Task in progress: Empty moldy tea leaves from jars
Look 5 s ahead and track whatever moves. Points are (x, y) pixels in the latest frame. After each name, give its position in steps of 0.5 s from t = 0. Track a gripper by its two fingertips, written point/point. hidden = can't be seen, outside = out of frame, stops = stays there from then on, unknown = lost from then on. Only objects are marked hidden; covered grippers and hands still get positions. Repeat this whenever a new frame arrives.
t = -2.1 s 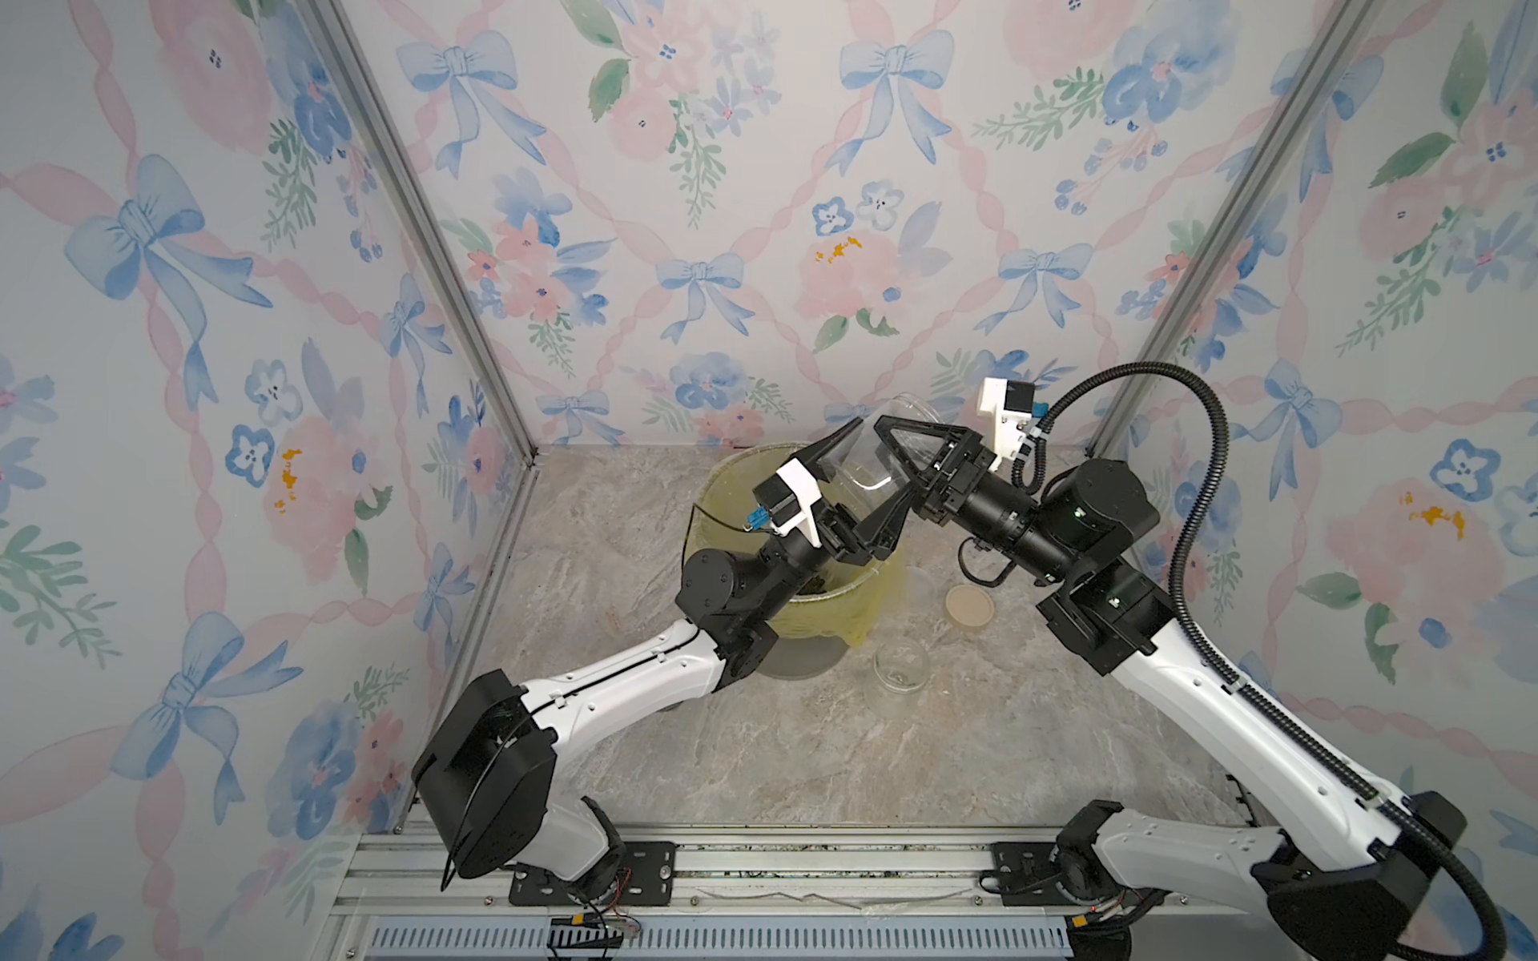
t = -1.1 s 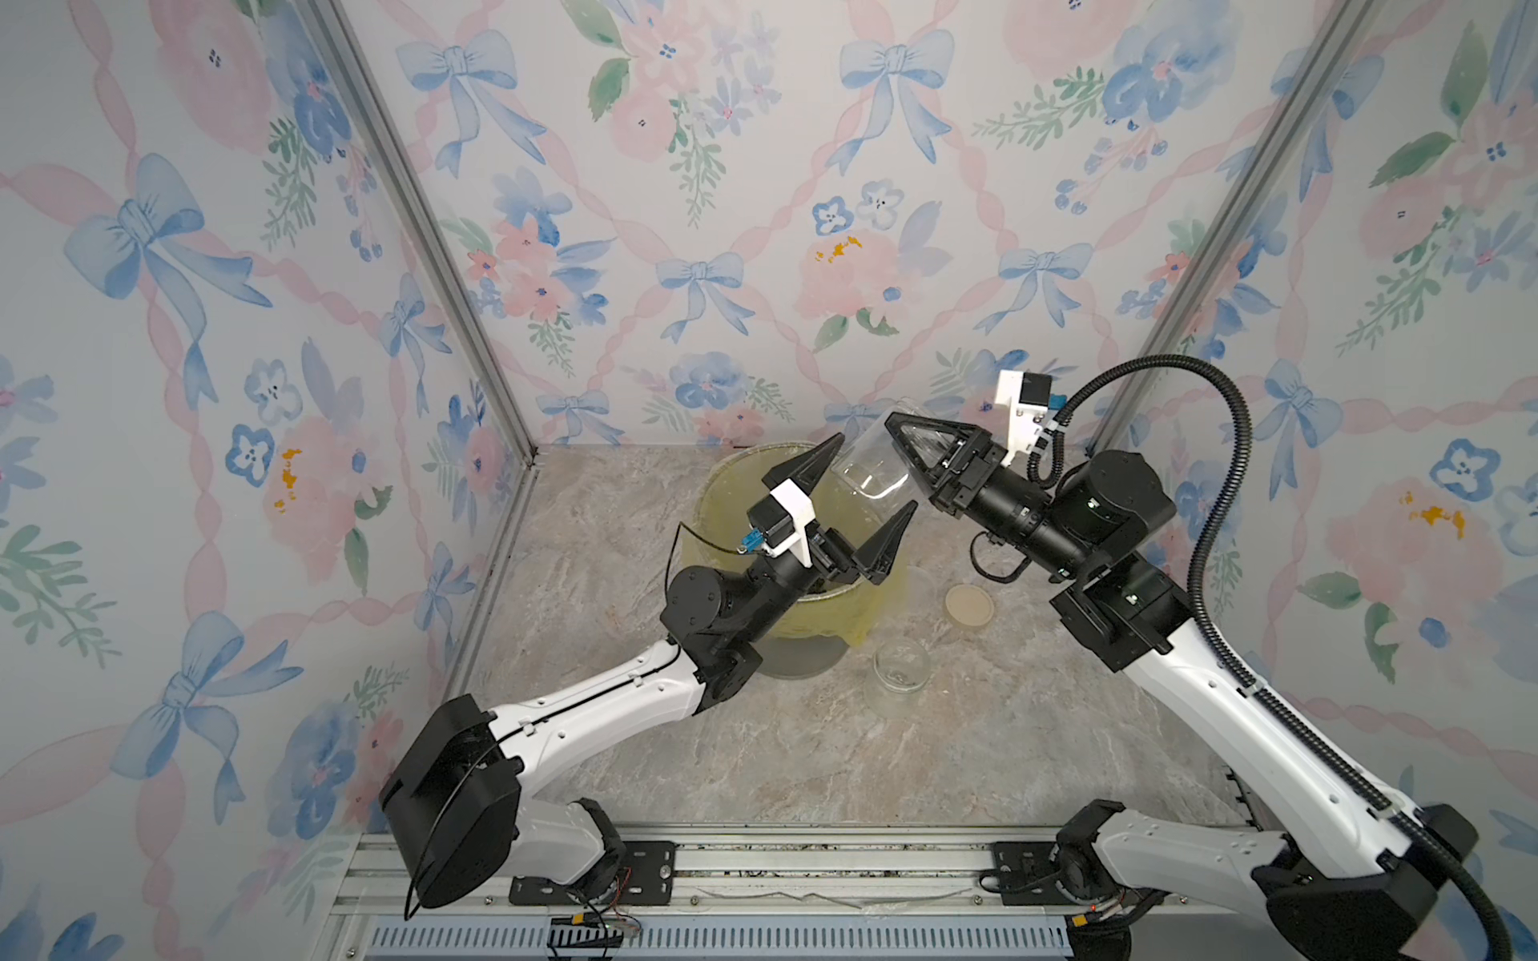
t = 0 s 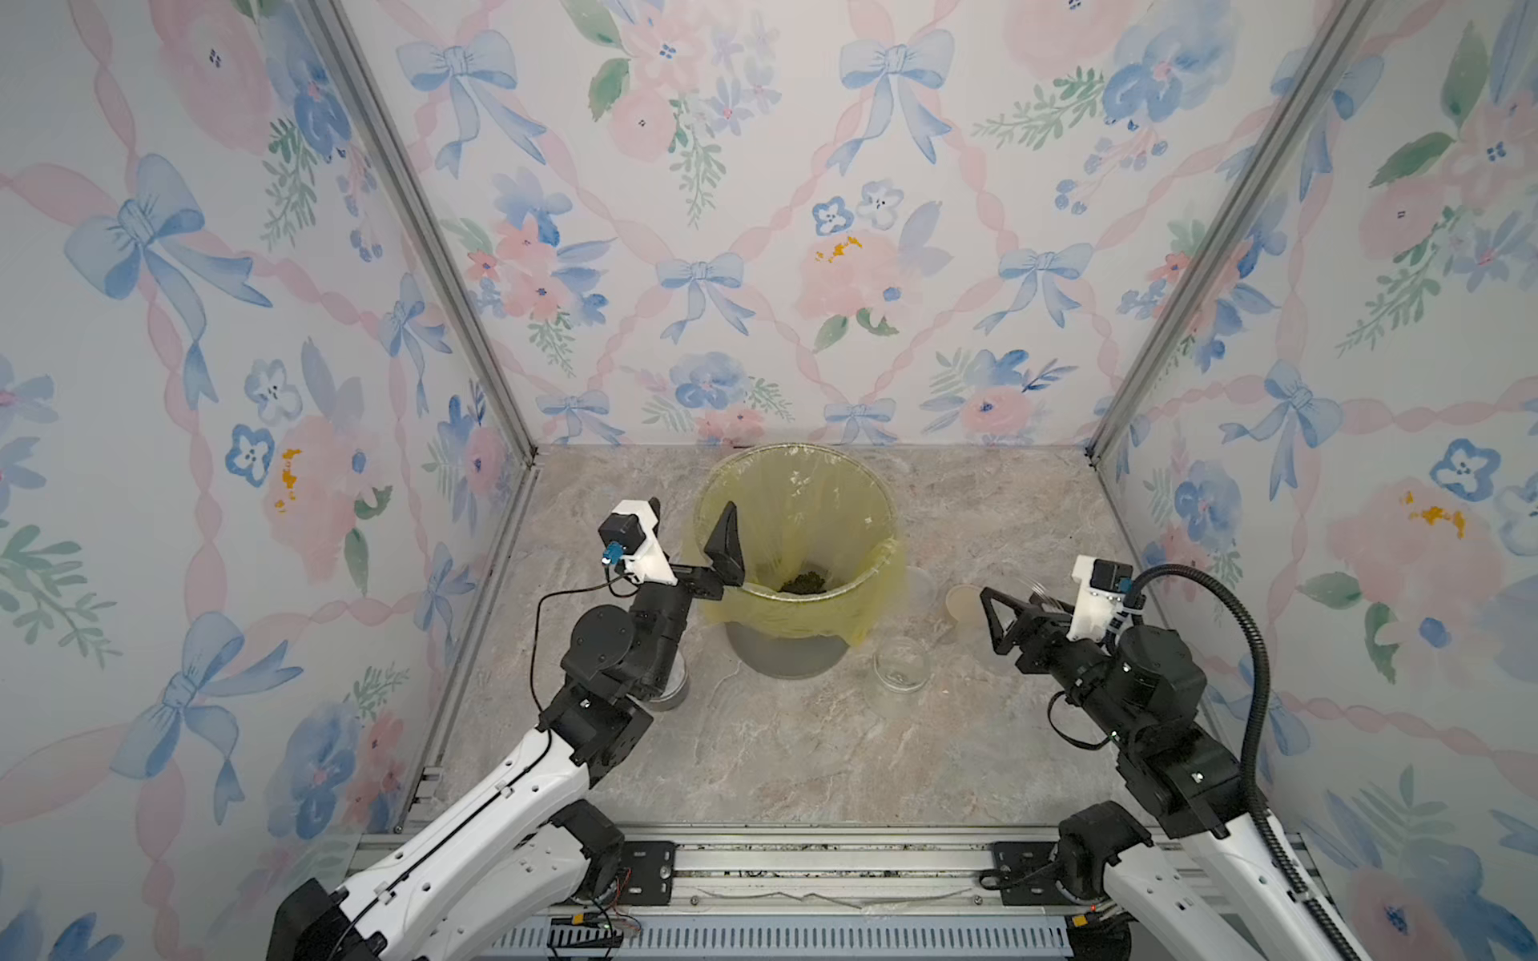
empty clear jar: (1021, 625) (1005, 666) (987, 669) (984, 664) (983, 663) (983, 663) (983, 663) (983, 663) hidden hidden hidden
robot's left gripper: (661, 500)/(732, 505) (582, 543)/(652, 524) (557, 572)/(627, 546) (601, 573)/(674, 567) (597, 576)/(671, 572) (595, 572)/(670, 567) (582, 582)/(657, 574) (480, 552)/(573, 529) (465, 542)/(551, 510) (417, 612)/(484, 554) (413, 617)/(478, 557)
robot's right gripper: (983, 592)/(1028, 597) (970, 645)/(1019, 648) (959, 645)/(1015, 648) (951, 645)/(1010, 649) (960, 626)/(1019, 635) (1011, 591)/(1070, 606) (948, 569)/(1006, 561) (771, 630)/(824, 571) (674, 681)/(722, 623) (644, 700)/(691, 653) (642, 693)/(690, 651)

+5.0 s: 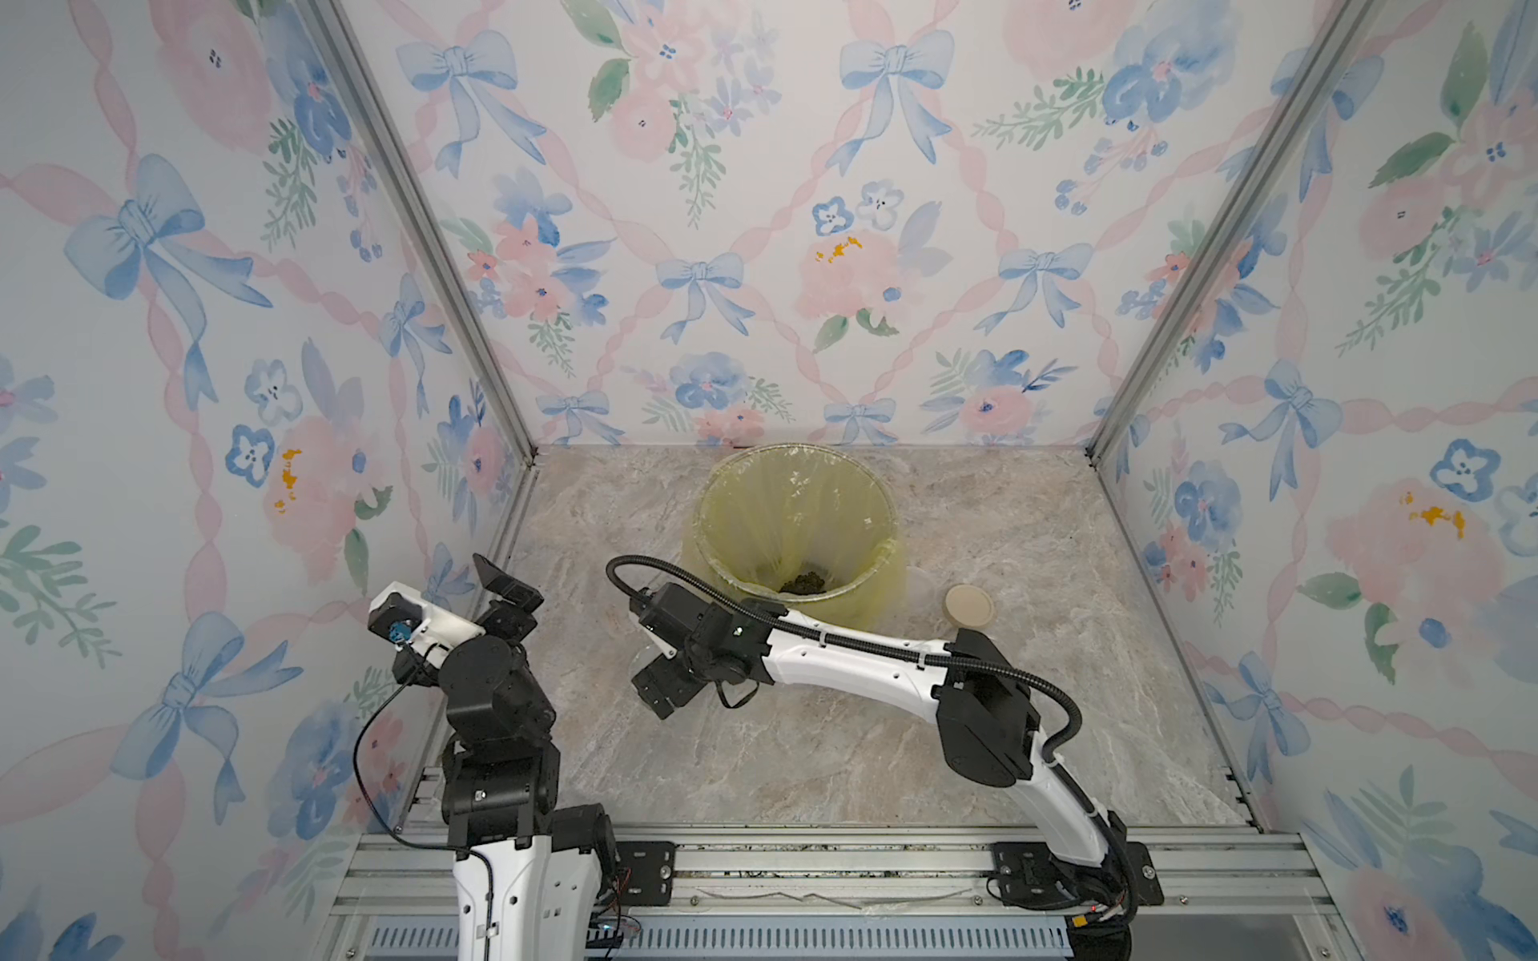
silver-lidded jar of tea leaves: (658, 675) (657, 675) (652, 677) (653, 676) (652, 656) (702, 624) (776, 589) (859, 554) (872, 540) (848, 536) (832, 530)
robot's left gripper: (413, 617)/(478, 557) (415, 615)/(480, 556) (415, 614)/(480, 555) (420, 611)/(486, 554) (429, 601)/(495, 548) (496, 537)/(570, 518) (643, 499)/(705, 542) (801, 520)/(831, 611) (832, 510)/(865, 599) (828, 512)/(862, 599) (807, 499)/(853, 579)
robot's right gripper: (642, 693)/(690, 651) (637, 691)/(684, 649) (631, 699)/(677, 651) (635, 701)/(676, 657) (631, 681)/(674, 635) (659, 659)/(705, 610) (760, 607)/(801, 570) (872, 549)/(911, 528) (870, 550)/(901, 535) (845, 534)/(875, 527) (834, 526)/(858, 527)

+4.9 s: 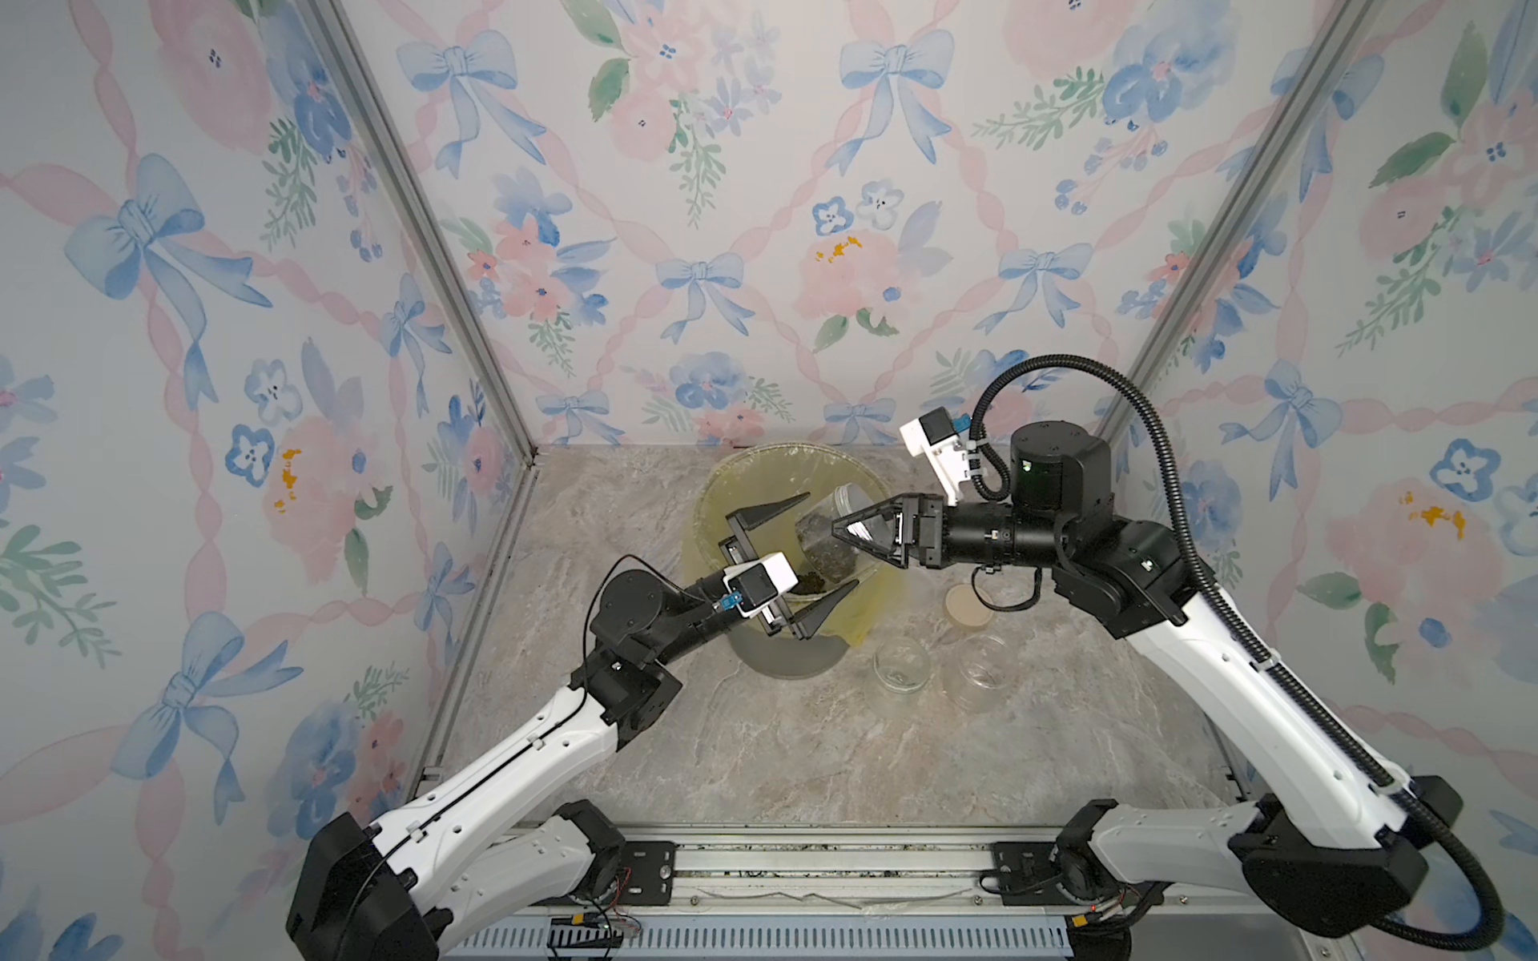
silver-lidded jar of tea leaves: (834, 531) (822, 529) (812, 531) (816, 511) (818, 488) (815, 452) (824, 423) (829, 404) stops
robot's left gripper: (810, 499)/(855, 580) (803, 501)/(850, 579) (800, 504)/(838, 568) (799, 507)/(835, 570) (801, 463)/(844, 516) (802, 440)/(836, 468) (819, 430)/(838, 432) (822, 413)/(837, 410) stops
robot's right gripper: (836, 526)/(861, 526) (824, 529)/(846, 531) (814, 529)/(836, 531) (811, 530)/(835, 528) (864, 519)/(880, 509) (892, 484)/(894, 462) (878, 423)/(874, 415) (874, 362)/(859, 365) (856, 355)/(840, 355) (833, 363)/(823, 370) (838, 357)/(821, 365)

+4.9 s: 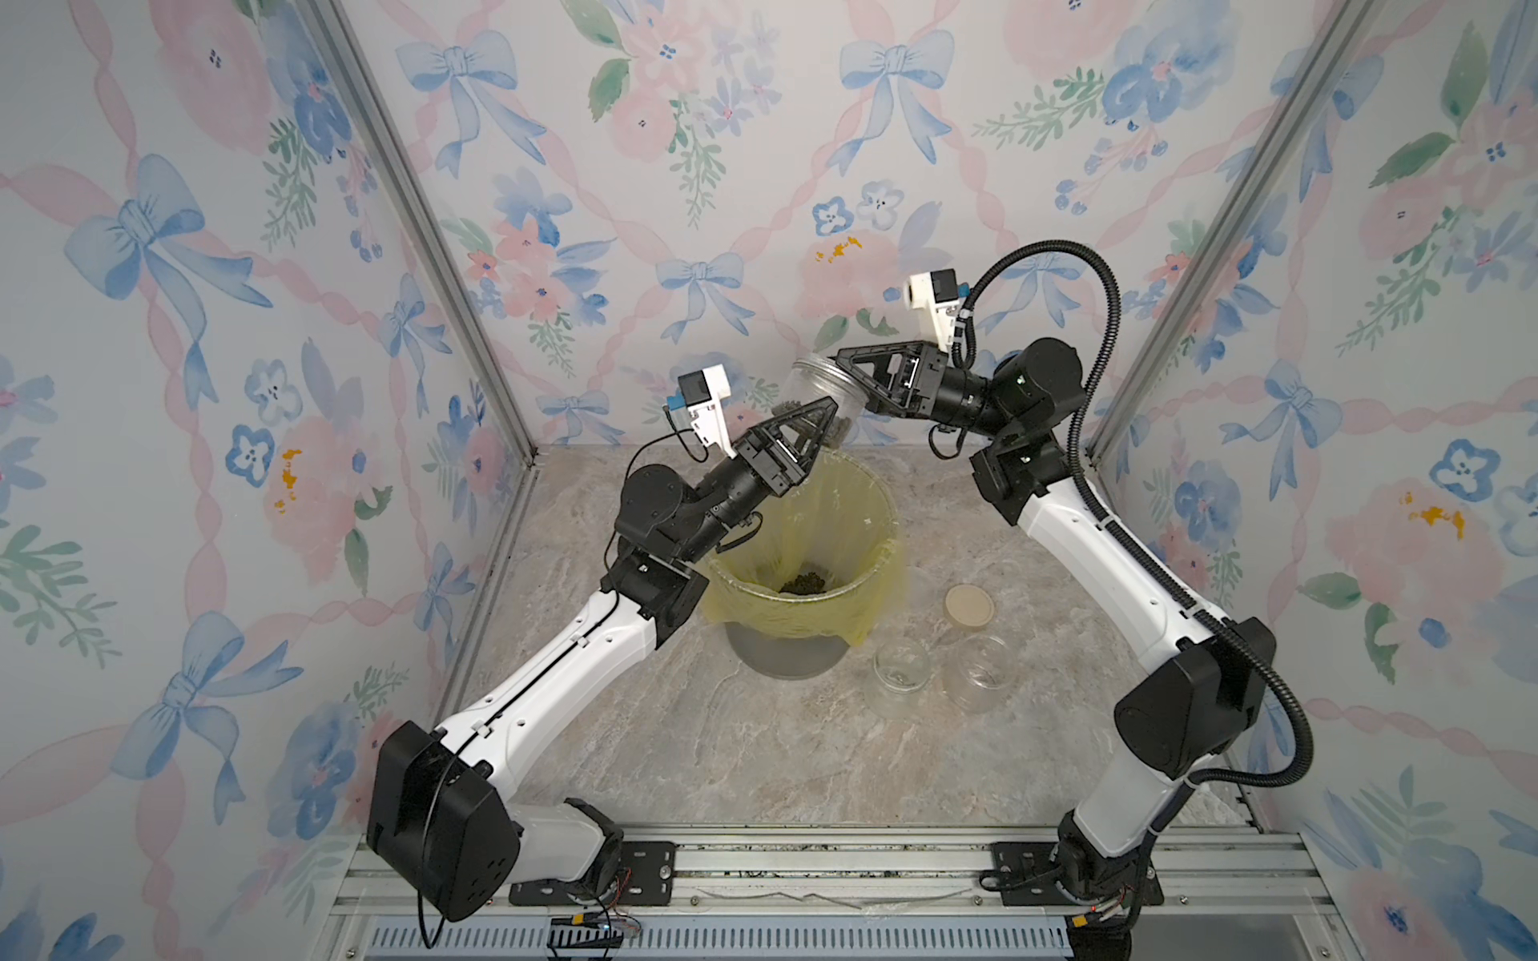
robot's left gripper: (814, 410)/(831, 403) (772, 395)/(821, 414) (809, 411)/(852, 469) (807, 409)/(826, 458) (801, 402)/(822, 448) (812, 405)/(833, 450) (809, 398)/(832, 443) (813, 394)/(837, 439) (814, 393)/(838, 438) (809, 391)/(848, 441) (811, 393)/(865, 442)
robot's right gripper: (838, 357)/(821, 365) (839, 367)/(836, 380) (838, 375)/(844, 399) (834, 377)/(841, 410) (855, 363)/(849, 399) (848, 366)/(840, 403) (844, 368)/(836, 401) (843, 367)/(834, 401) (843, 367)/(835, 398) stops

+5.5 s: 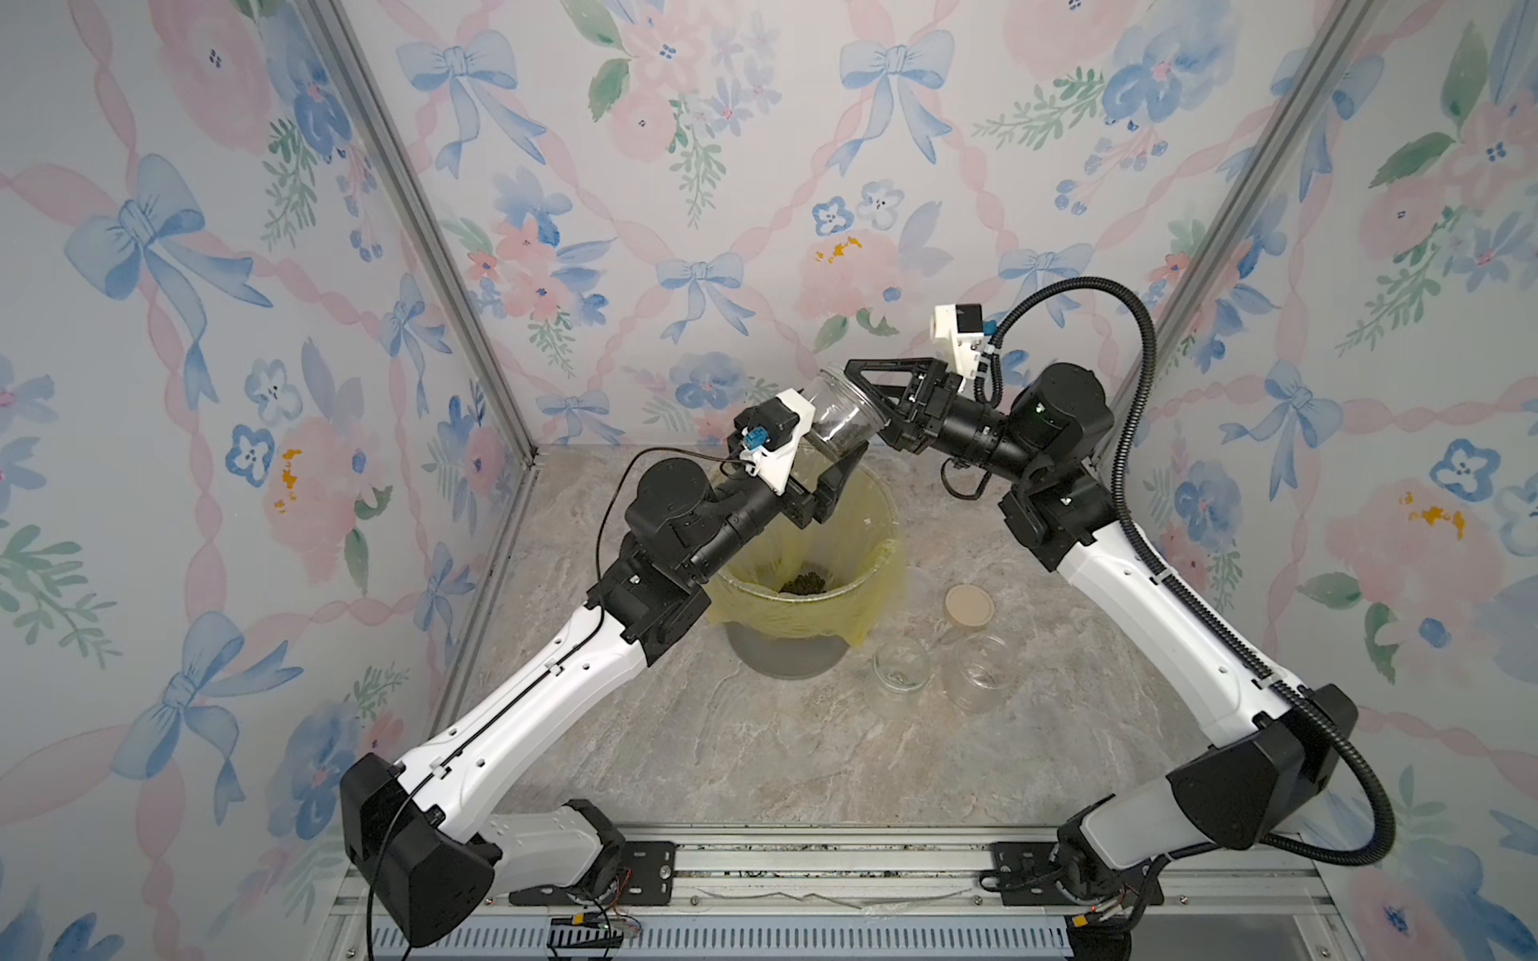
silver-lidded jar of tea leaves: (836, 413) (842, 410) (848, 408) (853, 407) (856, 404) (856, 404) (861, 407) (871, 413) (868, 412) (846, 417) (824, 416)
robot's left gripper: (807, 397)/(861, 442) (822, 403)/(867, 441) (843, 403)/(873, 434) (849, 405)/(872, 429) (850, 403)/(872, 428) (848, 403)/(870, 428) (856, 410)/(877, 436) (860, 409)/(881, 438) (860, 410)/(882, 442) (819, 389)/(857, 439) (804, 399)/(853, 456)
robot's right gripper: (846, 370)/(842, 391) (853, 373)/(850, 384) (868, 373)/(864, 375) (871, 373)/(865, 371) (872, 370)/(865, 364) (872, 368)/(865, 363) (867, 375)/(863, 367) (872, 374)/(869, 366) (888, 368)/(887, 365) (925, 355)/(932, 373) (904, 367)/(916, 398)

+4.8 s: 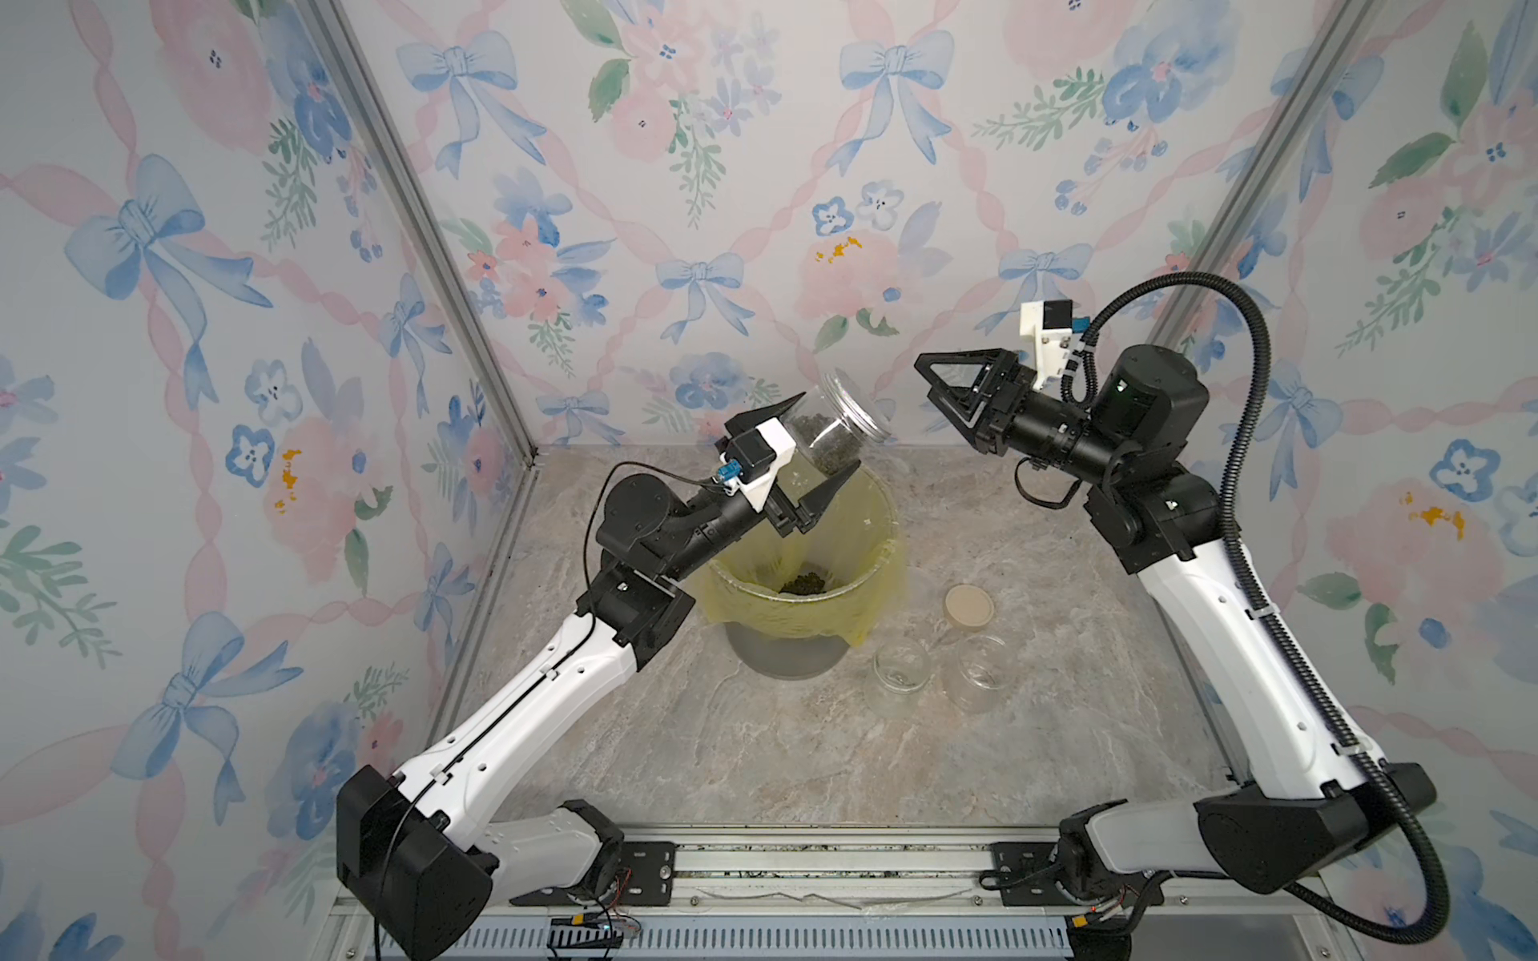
robot's right gripper: (918, 362)/(929, 391) (877, 378)/(887, 406) (847, 385)/(858, 407) (830, 375)/(843, 395) (823, 372)/(839, 391) stops

